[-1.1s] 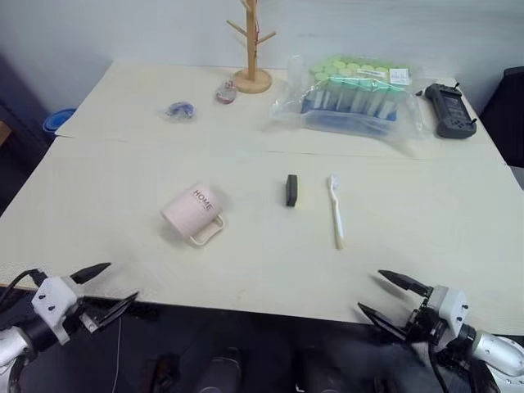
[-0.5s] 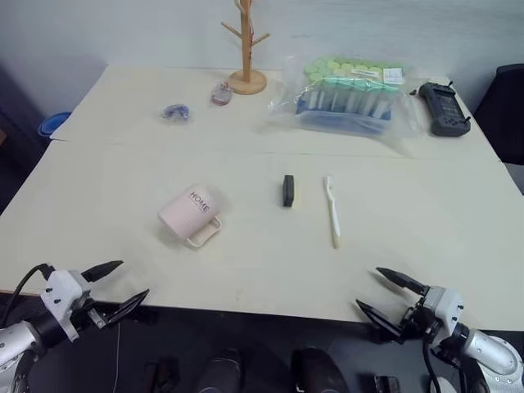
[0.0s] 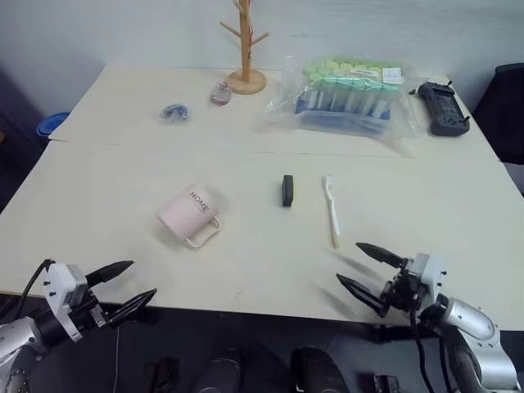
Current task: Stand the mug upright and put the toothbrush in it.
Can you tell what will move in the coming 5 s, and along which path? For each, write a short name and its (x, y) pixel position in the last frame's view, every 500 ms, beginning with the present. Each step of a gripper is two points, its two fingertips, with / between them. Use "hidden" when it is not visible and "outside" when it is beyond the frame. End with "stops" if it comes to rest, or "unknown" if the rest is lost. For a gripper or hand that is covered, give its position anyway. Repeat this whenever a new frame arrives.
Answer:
pink HOME mug: (190, 215) (178, 217) (171, 218) (171, 218) (172, 217) (177, 217) (172, 219) (176, 218) (179, 216) (180, 213) (231, 201)
black sponge eraser: (287, 191) (276, 189) (270, 189) (271, 189) (283, 181) (354, 172) (427, 212) (432, 215) (436, 219) (439, 220) (442, 222)
white toothbrush: (332, 210) (322, 208) (317, 206) (317, 206) (319, 207) (322, 207) (317, 206) (321, 208) (324, 209) (327, 209) (330, 210)
left gripper: (134, 261)/(157, 289) (164, 233)/(186, 266) (173, 230)/(196, 263) (176, 231)/(198, 264) (181, 229)/(202, 262) (168, 227)/(192, 259) (119, 227)/(147, 255) (111, 244)/(140, 268) (195, 223)/(219, 248) (196, 224)/(205, 235) (244, 218)/(254, 224)
right gripper: (355, 243)/(336, 273) (297, 183)/(279, 199) (272, 178)/(265, 184) (274, 178)/(265, 185) (285, 171)/(277, 177) (356, 159)/(340, 171) (426, 197)/(399, 223) (377, 230)/(364, 268) (361, 246)/(347, 284) (358, 242)/(342, 280) (357, 236)/(338, 275)

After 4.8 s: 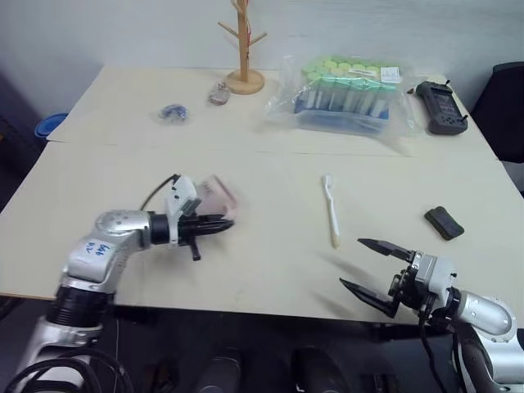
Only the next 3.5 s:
pink HOME mug: (210, 201) (263, 202) (248, 204) (246, 204) (245, 203) (240, 204) stops
black sponge eraser: (444, 223) (440, 220) (440, 220) hidden hidden hidden (428, 212) (430, 213)
white toothbrush: (332, 210) (327, 210) (327, 210) (330, 208) (333, 206) (319, 196) (234, 150) (230, 162)
left gripper: (226, 216)/(234, 222) (271, 220)/(283, 227) (226, 223)/(241, 253) (203, 224)/(220, 256) (181, 225)/(199, 259) (168, 219)/(188, 255) (165, 210)/(186, 240) (150, 220)/(174, 248)
right gripper: (357, 239)/(339, 278) (358, 233)/(336, 271) (379, 235)/(354, 269) (361, 225)/(344, 247) (343, 215)/(335, 225) (321, 198)/(317, 203) (243, 160)/(236, 167) (278, 161)/(263, 195)

